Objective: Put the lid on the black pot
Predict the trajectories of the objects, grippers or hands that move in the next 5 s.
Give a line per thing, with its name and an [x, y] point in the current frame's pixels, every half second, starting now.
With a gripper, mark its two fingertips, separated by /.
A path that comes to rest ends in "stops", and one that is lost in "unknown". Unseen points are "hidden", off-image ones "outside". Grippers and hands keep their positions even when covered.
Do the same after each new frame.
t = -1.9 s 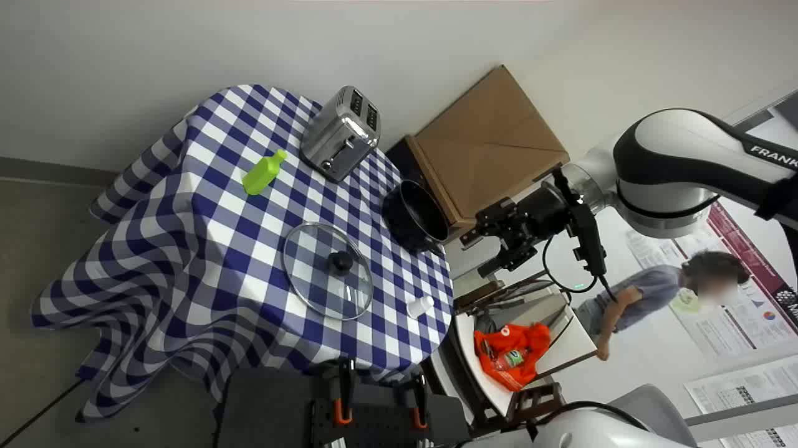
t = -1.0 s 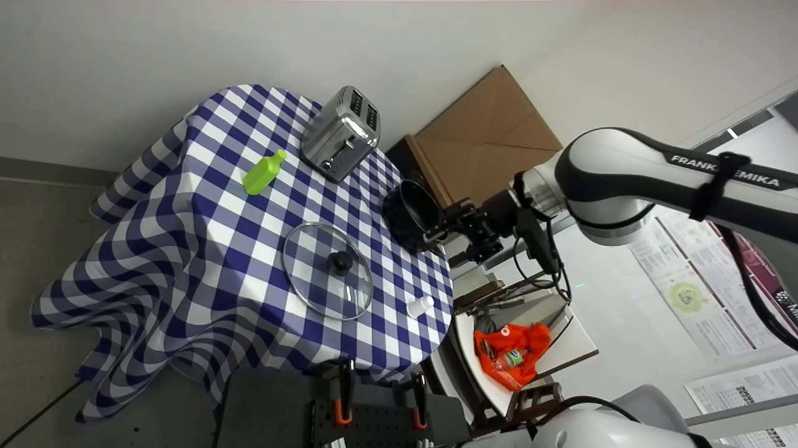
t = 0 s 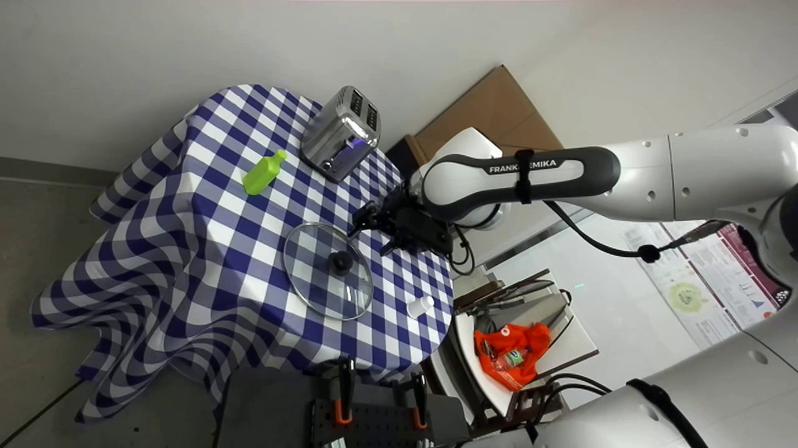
glass lid with black knob: [328, 271] [328, 271] [328, 271] [327, 271] [329, 269] [341, 262] [354, 254] [372, 247] [393, 240] [413, 233] [440, 220]
gripper: [380, 252]/[350, 238] [359, 244]/[328, 231] [344, 252]/[313, 240] [349, 261]/[316, 250] [347, 262]/[323, 255] [346, 262]/[330, 256] [367, 251]/[350, 244] [396, 240]/[380, 232] [402, 243]/[388, 234] [430, 230]/[417, 221] [462, 213]/[451, 203]

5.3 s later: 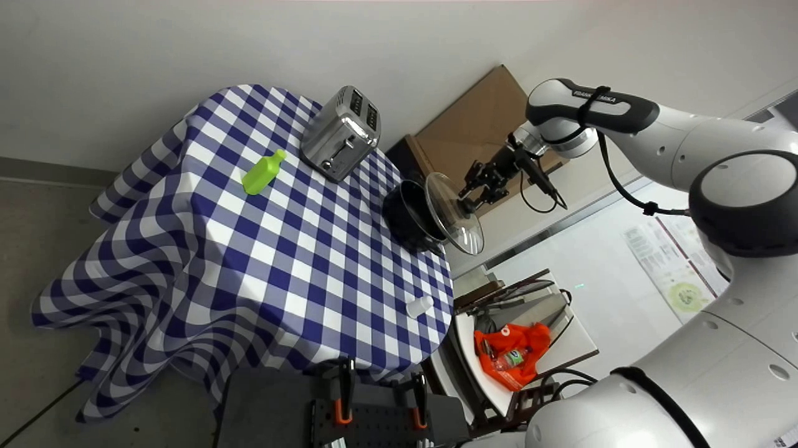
glass lid with black knob: [455, 213] [455, 209] [453, 207] [448, 209] [444, 210] [436, 207] [429, 207] [424, 208] [422, 212] stops
gripper: [471, 211]/[461, 202] [471, 208]/[461, 200] [469, 203]/[460, 196] [464, 208]/[454, 201] [459, 208]/[450, 202] [450, 204]/[441, 199] [441, 202]/[432, 196] [439, 203]/[430, 198] [437, 208]/[428, 202] [434, 213]/[425, 206] [444, 209]/[428, 196]

